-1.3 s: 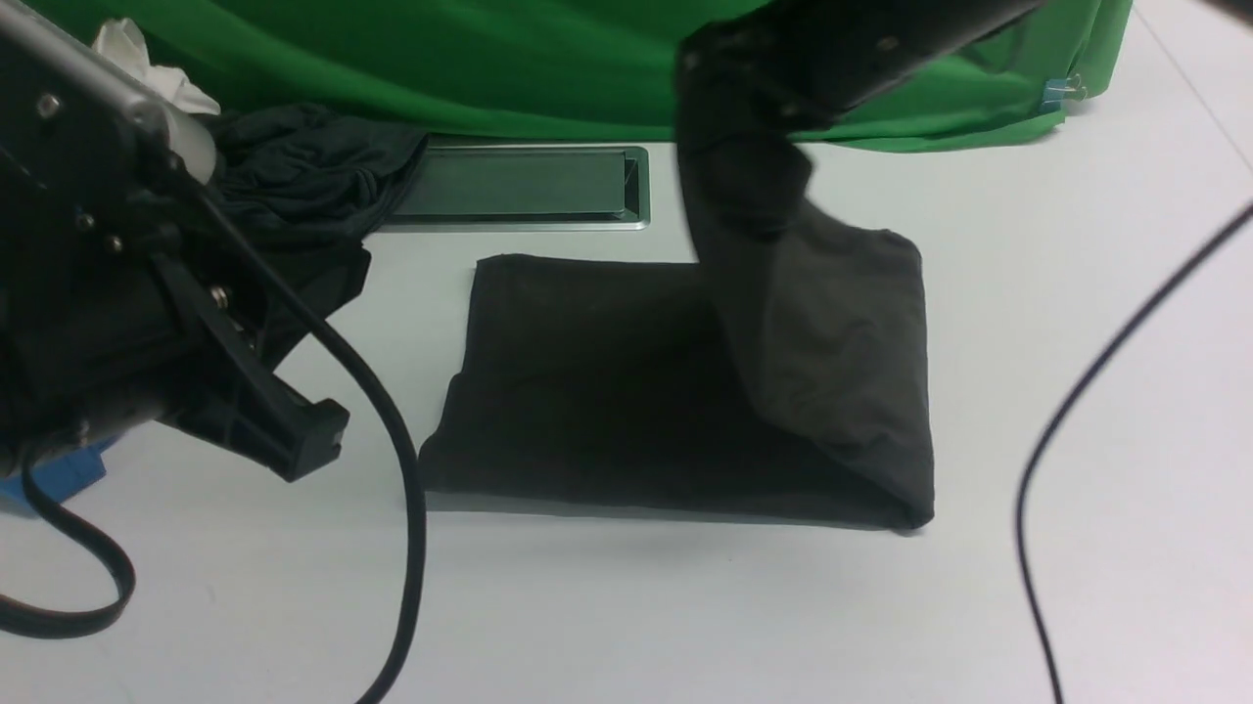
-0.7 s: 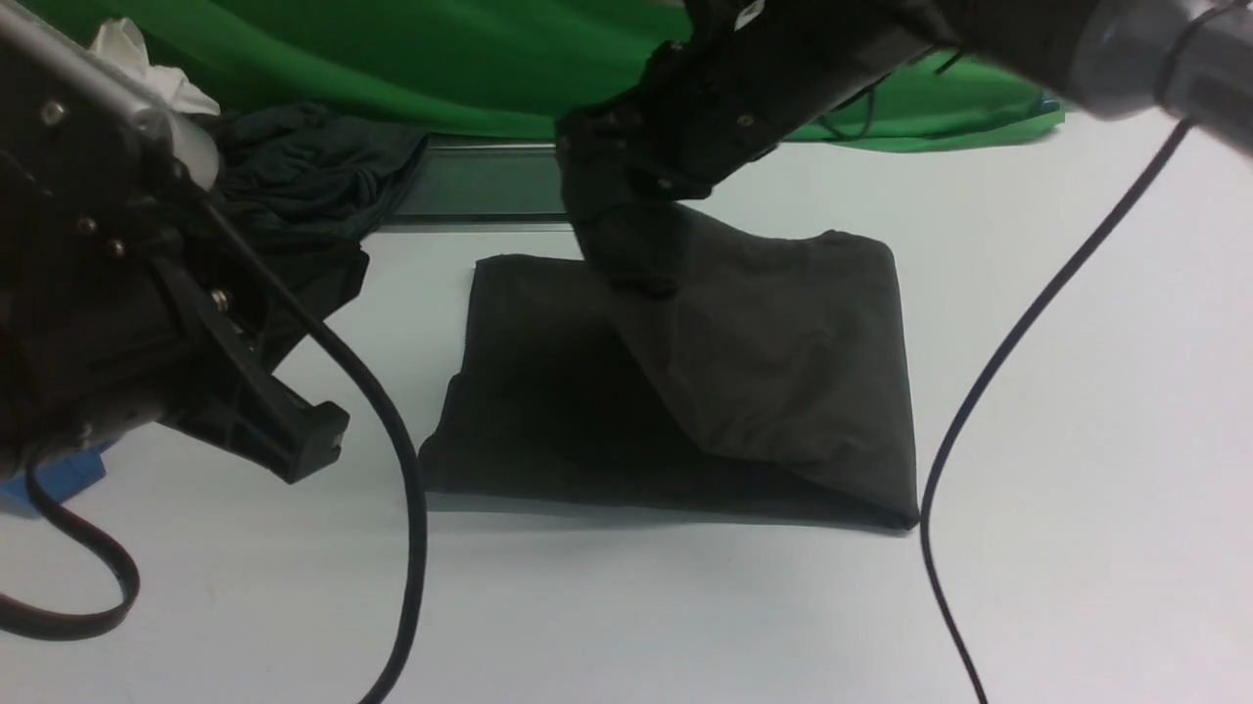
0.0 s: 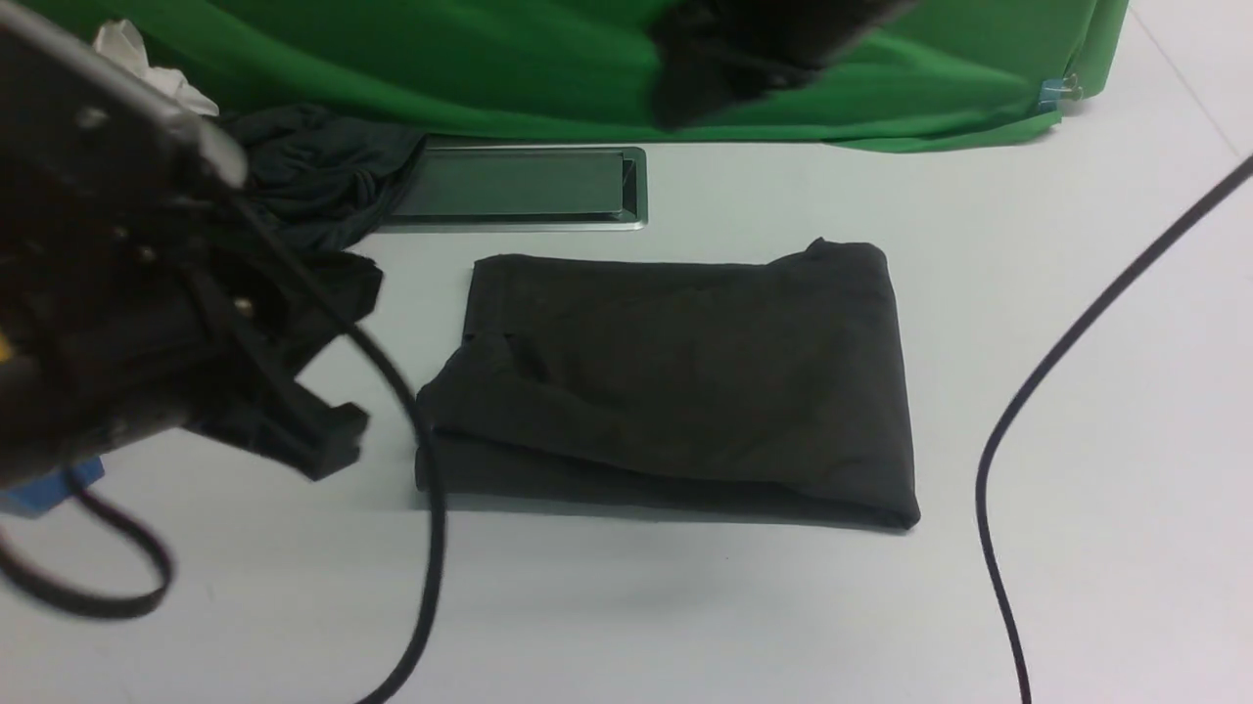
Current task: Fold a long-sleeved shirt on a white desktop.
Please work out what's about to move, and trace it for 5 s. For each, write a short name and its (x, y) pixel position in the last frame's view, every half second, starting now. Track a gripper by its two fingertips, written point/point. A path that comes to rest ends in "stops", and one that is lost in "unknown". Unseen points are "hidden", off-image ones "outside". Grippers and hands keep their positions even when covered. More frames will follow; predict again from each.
robot's left gripper: (355, 282)/(358, 284) (375, 276)/(378, 278) (376, 294)/(379, 296) (544, 311)/(546, 312) (430, 436)/(432, 437) (419, 363)/(421, 364) (339, 352)/(342, 354) (203, 433)/(206, 435) stops
robot's right gripper: (666, 119)/(687, 114) (547, 402)/(551, 400) (563, 301)/(567, 299) (859, 277)/(864, 276) (810, 318)/(816, 317) (858, 305)/(874, 303) (844, 284)/(859, 282) (1003, 197)/(1020, 195) (1224, 496)/(1231, 495) outside outside

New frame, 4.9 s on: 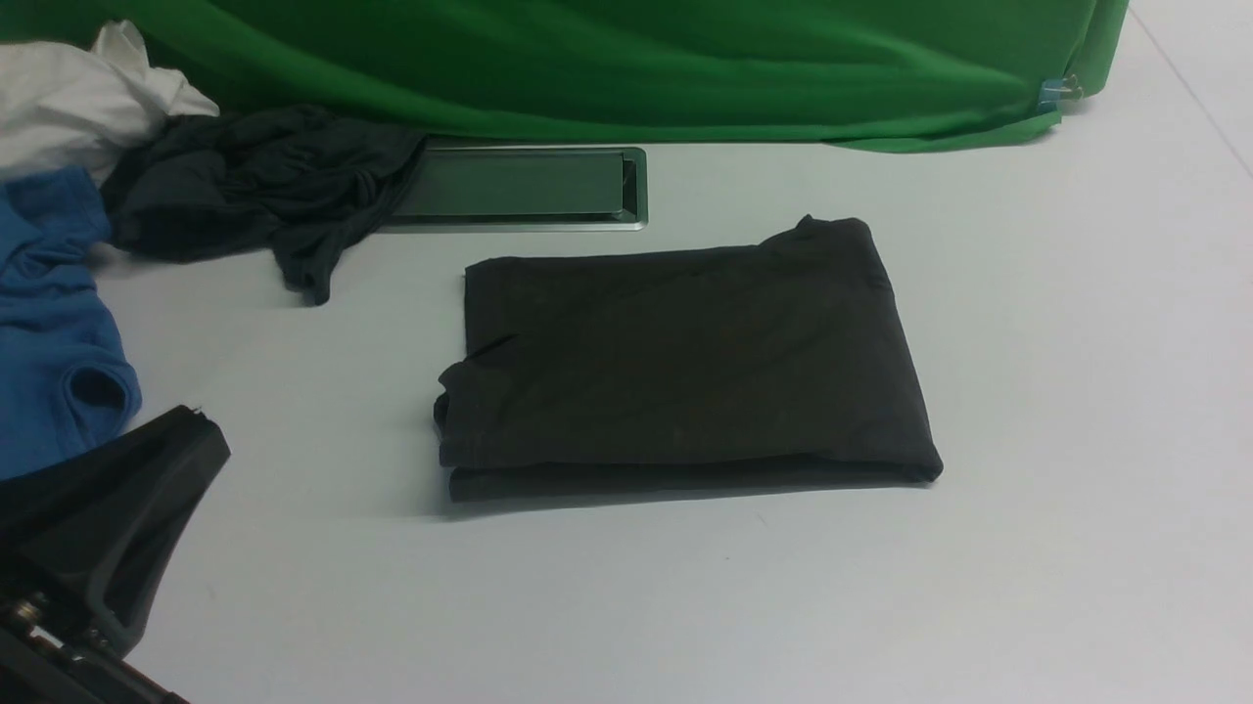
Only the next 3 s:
robot's left gripper: (200, 435)/(204, 437) (200, 435)/(204, 437) (200, 435)/(204, 437) (51, 512)/(55, 513) (107, 600)/(111, 601) stops

